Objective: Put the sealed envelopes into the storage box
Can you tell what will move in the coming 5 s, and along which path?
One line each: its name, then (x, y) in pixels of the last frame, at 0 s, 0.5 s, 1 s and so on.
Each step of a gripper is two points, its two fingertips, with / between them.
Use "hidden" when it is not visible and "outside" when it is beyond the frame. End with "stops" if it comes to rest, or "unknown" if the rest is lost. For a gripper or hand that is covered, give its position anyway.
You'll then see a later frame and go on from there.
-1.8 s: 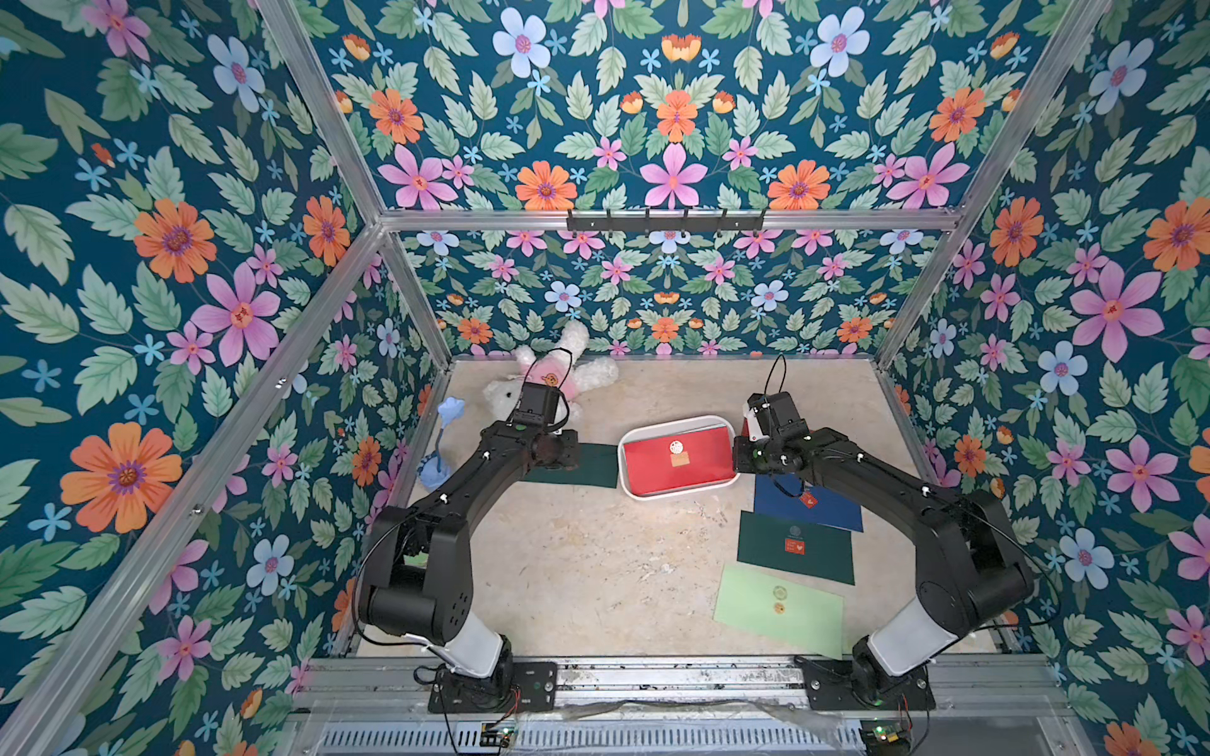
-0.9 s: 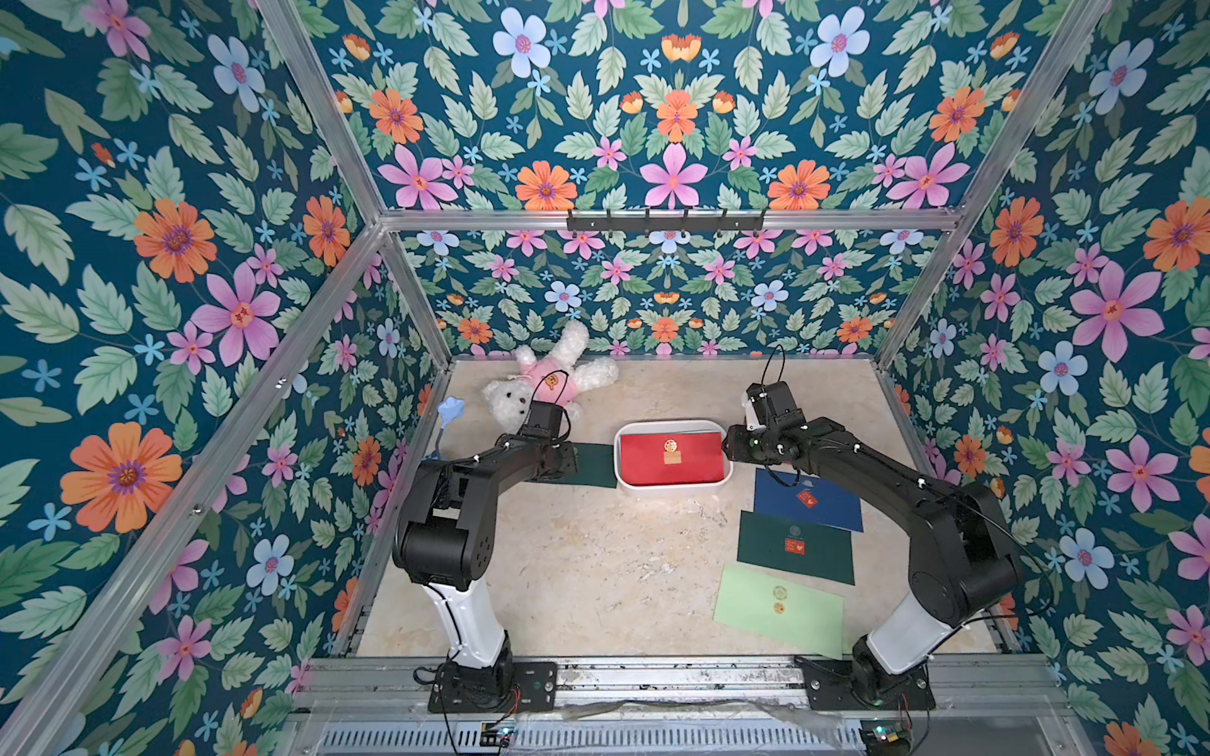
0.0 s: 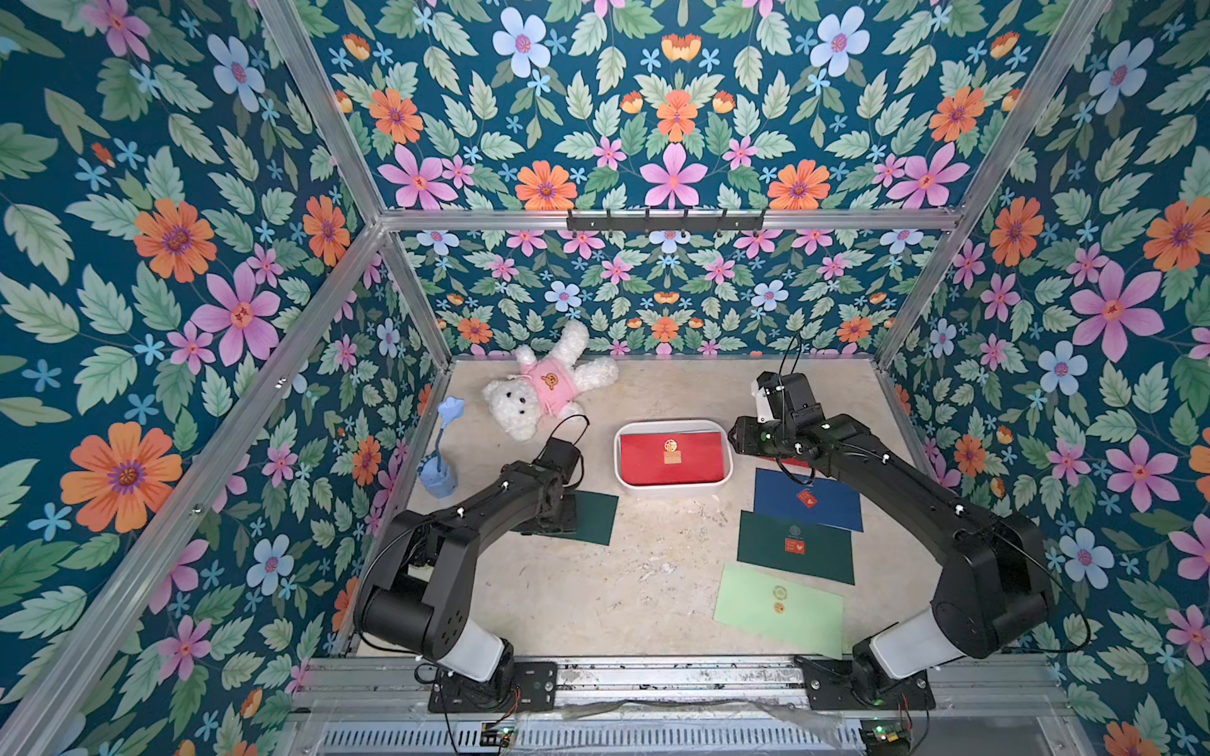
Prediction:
dark green envelope: (563, 514) (563, 514) (577, 525) (591, 536) (603, 546) (613, 554) (622, 562) (629, 563) (630, 561) (616, 555) (588, 544)
robot's left gripper: (540, 524)/(568, 523) (555, 514)/(586, 512) (562, 515)/(590, 517) (572, 530)/(599, 530) (619, 565)/(647, 564) (606, 536)/(638, 531) (568, 546)/(600, 540) (578, 547)/(608, 543) (586, 545)/(615, 540) (589, 554)/(617, 549) (590, 535)/(619, 531)
robot's right gripper: (730, 435)/(750, 437) (726, 458)/(748, 460) (715, 471)/(736, 473) (716, 476)/(737, 478) (715, 489)/(736, 491) (689, 523)/(713, 525) (662, 551)/(692, 557) (664, 571)/(695, 583) (647, 564)/(679, 579) (628, 554)/(666, 570) (639, 554)/(673, 560)

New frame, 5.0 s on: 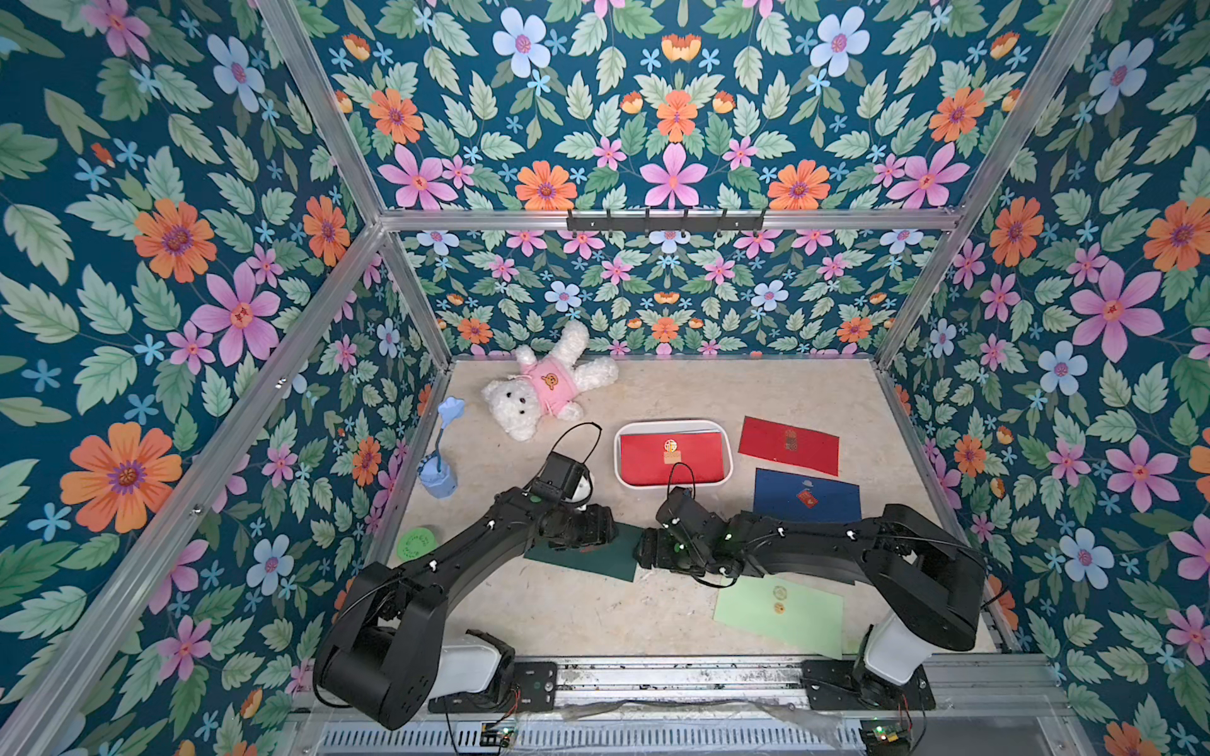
dark green envelope: (588, 544) (593, 539) (597, 533) (616, 538) (626, 542) (626, 541) (626, 537) (632, 534) (642, 542) (649, 548) (651, 551)
robot's left gripper: (590, 535)/(619, 531) (563, 529)/(596, 526) (558, 545)/(591, 538) (600, 549)/(632, 537) (568, 531)/(604, 520) (565, 550)/(601, 542) (577, 547)/(611, 540) (589, 545)/(623, 538) (599, 518)/(628, 517) (624, 506)/(642, 514) (633, 514)/(649, 524)
robot's right gripper: (639, 554)/(673, 560) (660, 548)/(703, 554) (662, 551)/(705, 558) (674, 541)/(716, 551) (660, 531)/(702, 539) (647, 531)/(688, 538) (634, 527)/(673, 534) (626, 533)/(663, 537) (642, 543)/(673, 543) (654, 552)/(685, 548) (653, 554)/(683, 547)

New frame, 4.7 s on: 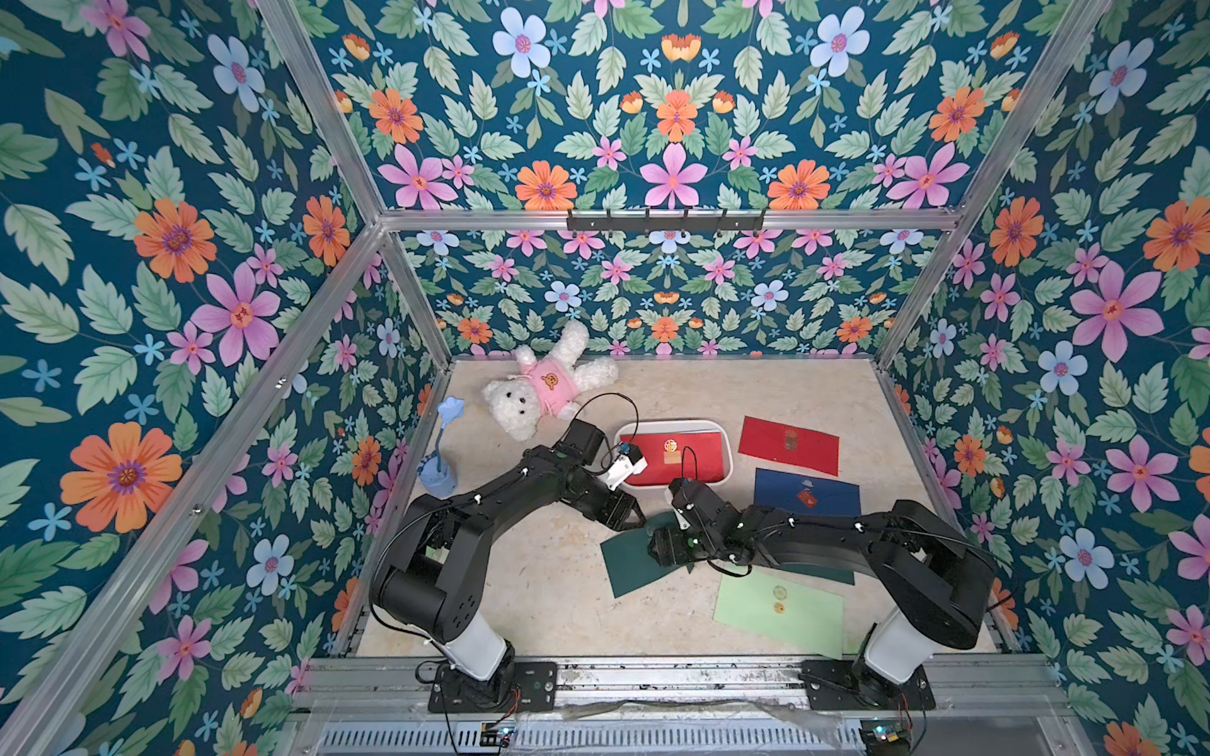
white storage box: (673, 455) (673, 455) (673, 455) (672, 454) (669, 452) (667, 450) (667, 450) (663, 455) (657, 469) (650, 483) (647, 491)
red envelope with gold seal: (671, 457) (671, 457) (671, 457) (671, 456) (669, 454) (667, 452) (667, 452) (665, 457) (659, 471) (652, 485) (648, 492)
dark green envelope: (652, 550) (650, 551) (648, 552) (650, 552) (650, 542) (655, 522) (648, 494) (642, 465) stops
robot's left gripper: (630, 512)/(646, 521) (636, 515)/(651, 526) (642, 528)/(654, 538) (647, 538)/(647, 538) (643, 524)/(644, 525) (650, 515)/(650, 516) (645, 485)/(645, 486) (638, 442)/(639, 442) (635, 439)/(636, 440) (633, 455)/(633, 456) (637, 448)/(638, 449)
robot's right gripper: (654, 554)/(685, 548) (653, 555)/(683, 548) (652, 554)/(681, 546) (654, 548)/(685, 539) (694, 518)/(734, 507) (735, 444)/(758, 448) (724, 450)/(739, 452) (725, 457)/(730, 458) (707, 468)/(710, 468) stops

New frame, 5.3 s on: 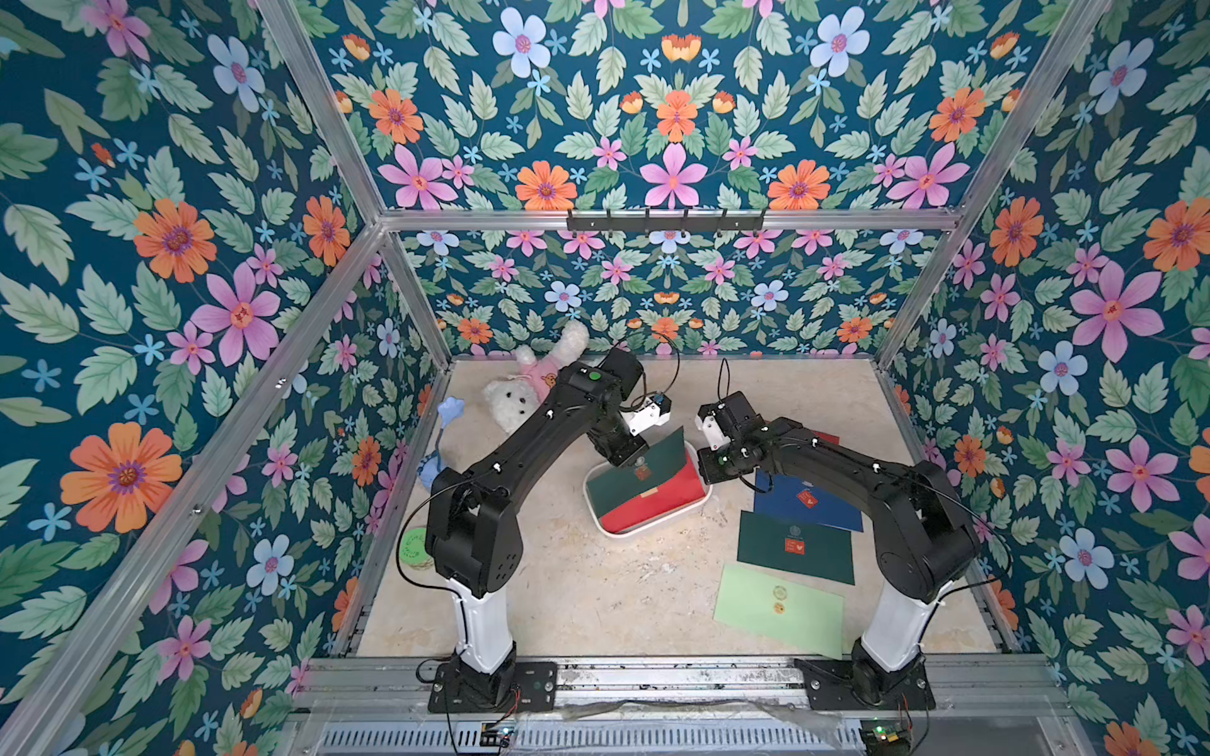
white storage box: (647, 490) (648, 488) (648, 488) (646, 492) (645, 495) (645, 494) (645, 492) (645, 483) (646, 466) (647, 455) (647, 455)
robot's left gripper: (636, 460)/(636, 461) (641, 468)/(641, 468) (635, 469)/(635, 469) (628, 460)/(635, 468) (639, 446)/(647, 455) (652, 458)/(660, 465) (660, 459)/(668, 466) (640, 412)/(654, 421) (612, 420)/(630, 425) (619, 495)/(638, 500) (615, 524)/(635, 526)
robot's right gripper: (702, 471)/(705, 470) (703, 470)/(706, 470) (703, 471)/(706, 471) (700, 472)/(704, 471) (699, 476)/(703, 475) (698, 476)/(702, 475) (699, 477)/(702, 477) (702, 471)/(706, 471) (695, 450)/(712, 455) (714, 528)/(738, 531) (710, 583)/(734, 587)

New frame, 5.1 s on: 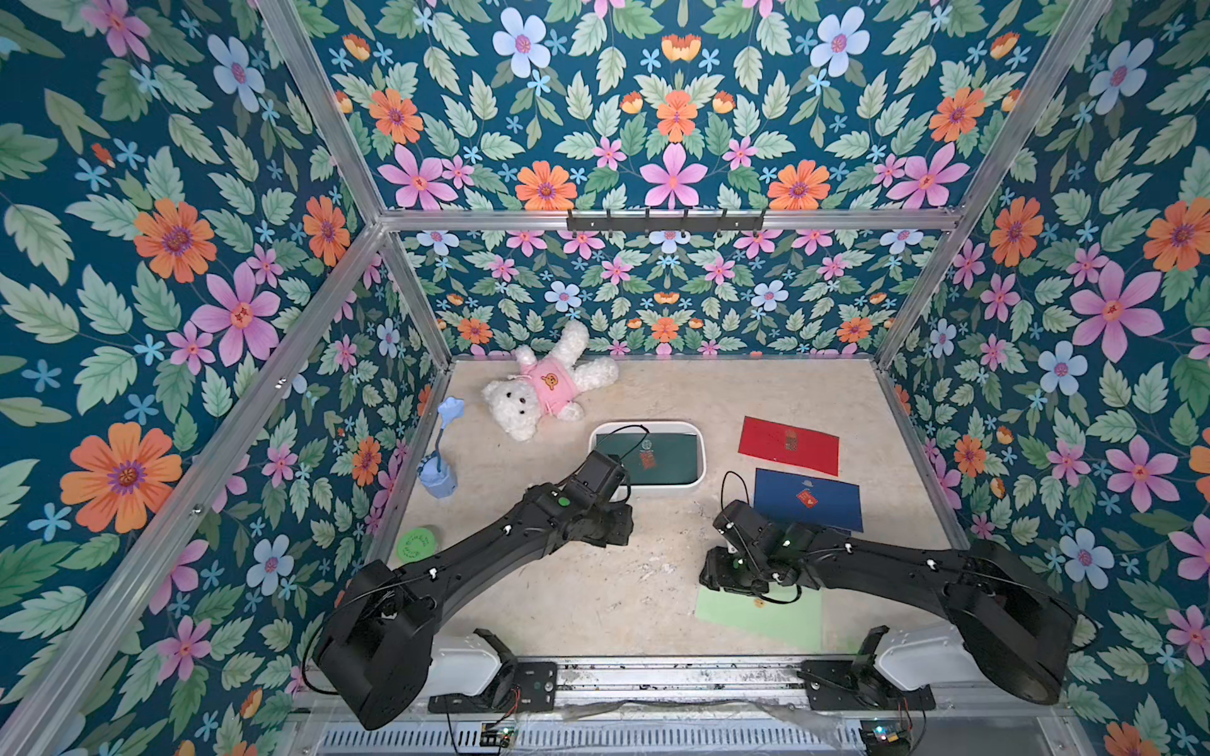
light green envelope: (758, 605) (718, 589) (701, 582) (701, 582) (698, 582) (676, 574) (660, 573) (660, 573) (658, 571) (657, 556) (655, 537)
robot's left gripper: (614, 524)/(634, 526) (594, 523)/(616, 523) (612, 528)/(633, 529) (679, 535)/(698, 541) (668, 558)/(687, 563) (632, 562)/(651, 564) (617, 566)/(637, 565) (618, 566)/(637, 565) (618, 565)/(638, 564) (629, 534)/(656, 536) (630, 492)/(653, 509)
robot's right gripper: (701, 582)/(724, 586) (631, 544)/(652, 545) (687, 560)/(710, 563) (730, 599)/(752, 608) (733, 597)/(756, 607) (713, 578)/(739, 585) (711, 589)/(733, 594) (698, 592)/(716, 598) (711, 586)/(713, 587) (713, 566)/(714, 566) (712, 538)/(713, 538)

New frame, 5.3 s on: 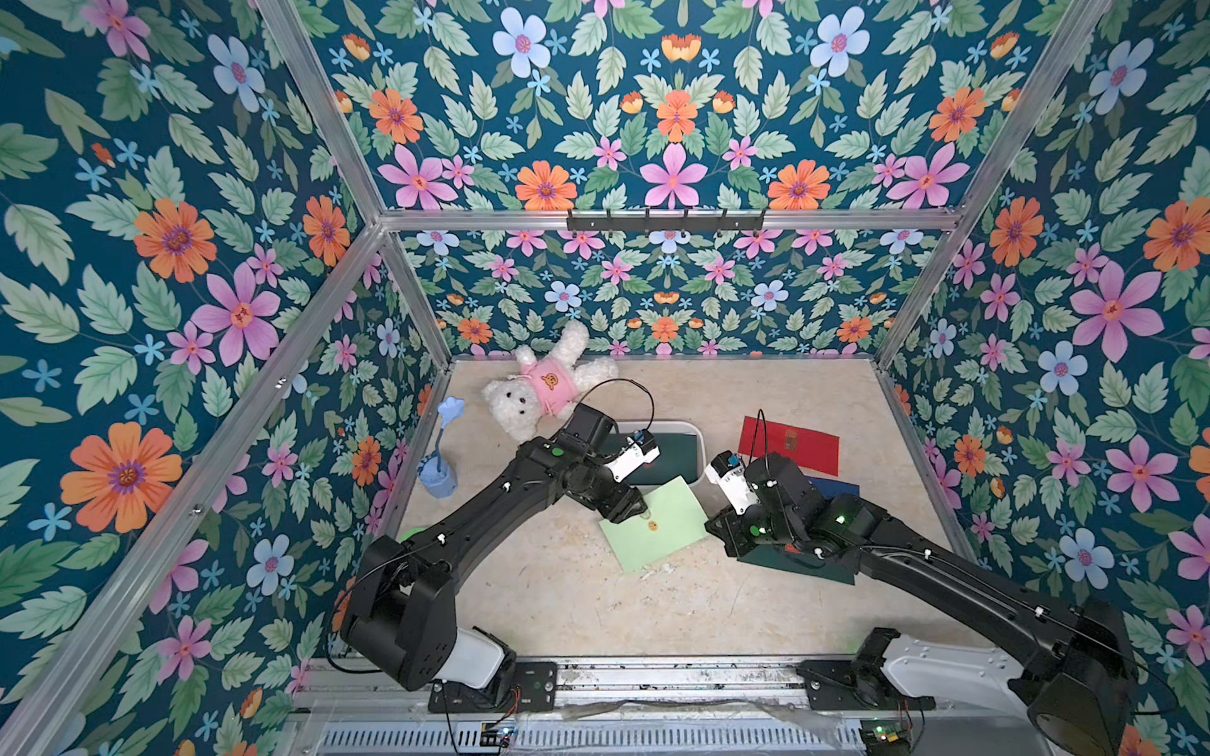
white storage box: (647, 455) (647, 455) (647, 455) (647, 455) (647, 455) (646, 475) (645, 497) stops
dark green envelope: (647, 457) (647, 457) (647, 457) (647, 457) (647, 457) (646, 477) (645, 499) stops
light green envelope: (654, 525) (650, 520) (647, 505) (634, 467) (614, 432) (623, 442) (637, 459) (635, 481) (638, 492) stops
robot's left gripper: (631, 486)/(648, 507) (635, 493)/(648, 514) (645, 498)/(645, 498) (635, 469)/(636, 469) (612, 424)/(613, 425) (615, 416)/(616, 417) (637, 450)/(638, 451) (636, 468)/(637, 468) (643, 477)/(644, 478) (637, 465)/(644, 473) (634, 437)/(643, 442)
robot's right gripper: (706, 527)/(706, 526) (700, 519)/(701, 519) (702, 501)/(707, 497) (719, 466)/(738, 461) (702, 456)/(718, 456) (703, 459)/(705, 459) (697, 471)/(700, 470) stops

